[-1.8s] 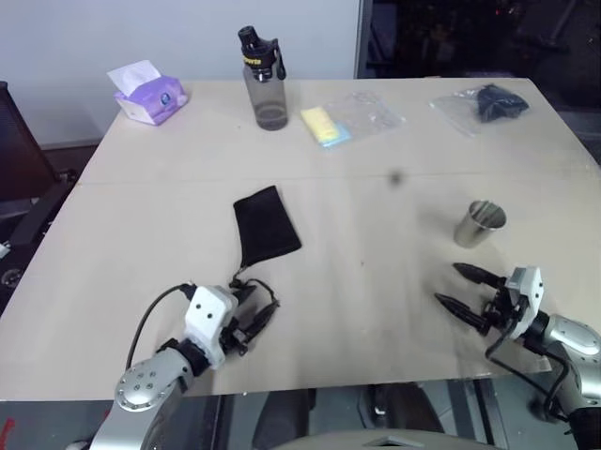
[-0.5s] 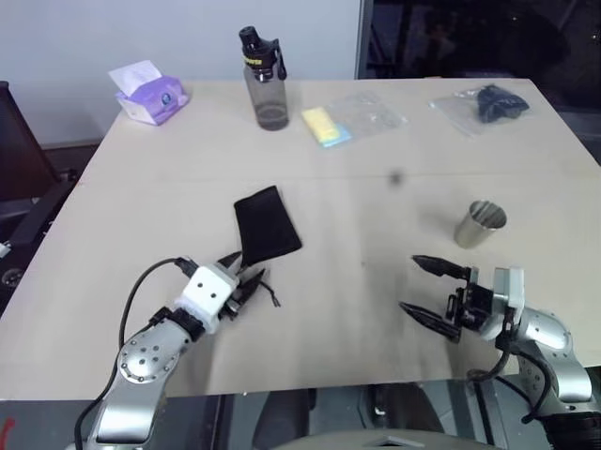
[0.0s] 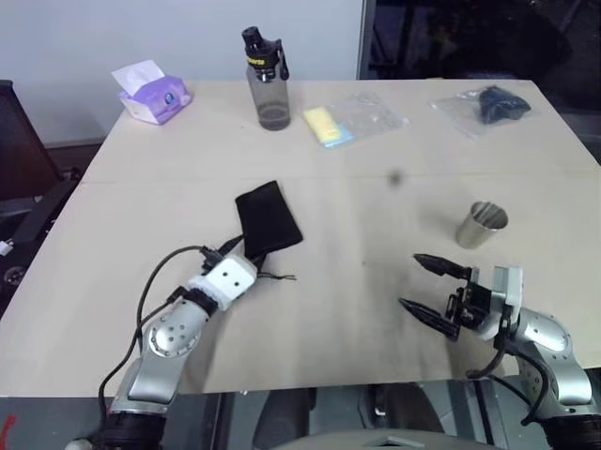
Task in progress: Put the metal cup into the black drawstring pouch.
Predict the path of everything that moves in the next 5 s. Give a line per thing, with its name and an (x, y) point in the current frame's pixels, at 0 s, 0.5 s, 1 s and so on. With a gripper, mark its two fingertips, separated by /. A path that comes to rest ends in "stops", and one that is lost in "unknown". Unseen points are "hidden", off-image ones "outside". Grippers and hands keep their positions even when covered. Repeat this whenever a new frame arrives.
black drawstring pouch: (268, 219) (276, 214) (300, 206) (321, 202) (329, 203) (345, 207) (359, 203) (354, 196) (346, 202) (342, 209) (344, 209)
metal cup: (481, 224) (481, 224) (481, 224) (482, 226) (487, 231) (415, 212) (377, 214) (375, 206) (367, 202) (357, 212) (354, 213)
left gripper: (244, 235)/(267, 252) (257, 233)/(267, 241) (279, 211)/(283, 215) (298, 196)/(302, 201) (305, 196)/(308, 201) (323, 193)/(326, 198) (341, 193)/(344, 197) (353, 197)/(356, 201) (355, 201)/(359, 205) (349, 196)/(353, 200) (346, 188)/(350, 193)
right gripper: (413, 255)/(398, 299) (423, 228)/(400, 268) (465, 197)/(431, 230) (494, 200)/(454, 230) (486, 221)/(462, 233) (414, 211)/(388, 219) (379, 216)/(351, 226) (375, 206)/(356, 216) (368, 198)/(354, 213) (357, 204)/(344, 229) (363, 214)/(350, 242)

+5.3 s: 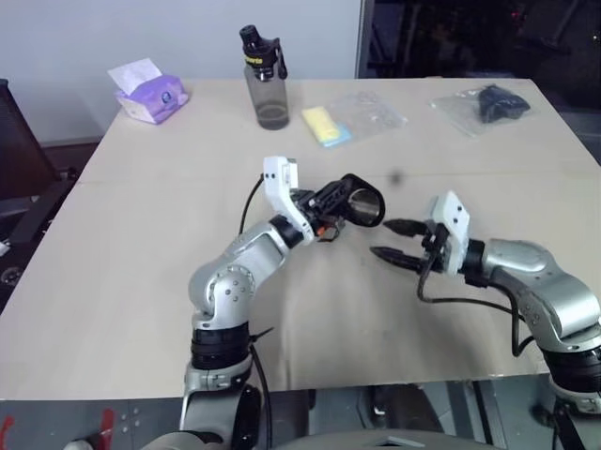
black drawstring pouch: (349, 202) (344, 200) (340, 194) (340, 188) (341, 187) (343, 188) (332, 186) (331, 187) stops
metal cup: (358, 204) (350, 201) (346, 195) (343, 190) (342, 190) (345, 190) (332, 187) (330, 188) stops
left gripper: (346, 181)/(350, 186) (337, 180)/(342, 185) (330, 175)/(334, 180) (334, 149)/(341, 156) (340, 124)/(350, 132) (344, 108)/(357, 116) (343, 101)/(353, 113) (342, 105)/(351, 116) (341, 109)/(348, 118) (341, 112)/(346, 120) (339, 112)/(343, 119)
right gripper: (383, 223)/(369, 248) (336, 223)/(316, 240) (332, 230)/(325, 236) (346, 172)/(341, 179) (355, 108)/(350, 116) (350, 76)/(345, 85) (338, 81)/(334, 89) (337, 83)/(333, 91) (336, 85)/(332, 93) (336, 87)/(332, 95) (337, 90)/(332, 98)

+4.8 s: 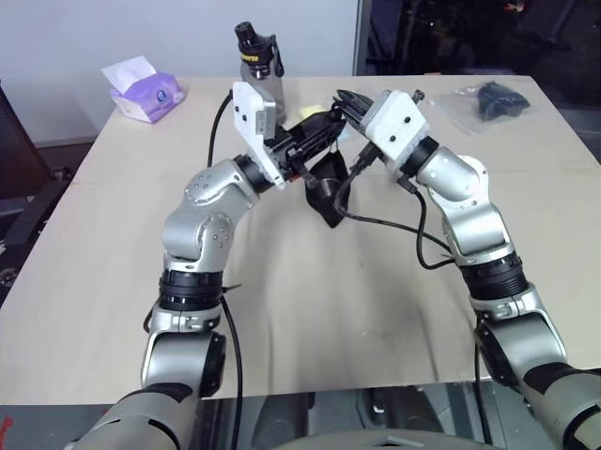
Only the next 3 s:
black drawstring pouch: (328, 188) (326, 188) (327, 186) (328, 185) (329, 168) (407, 197) (352, 205)
left gripper: (341, 112)/(346, 119) (335, 113)/(340, 118) (330, 110)/(345, 123) (338, 113)/(346, 120) (339, 130)/(345, 136) (319, 157)/(335, 171) (269, 219)/(285, 236)
right gripper: (337, 90)/(332, 98) (336, 90)/(332, 98) (335, 90)/(332, 98) (336, 86)/(332, 94) (399, 17)/(393, 19) (359, 0)/(352, 3) (398, 170)/(385, 195)

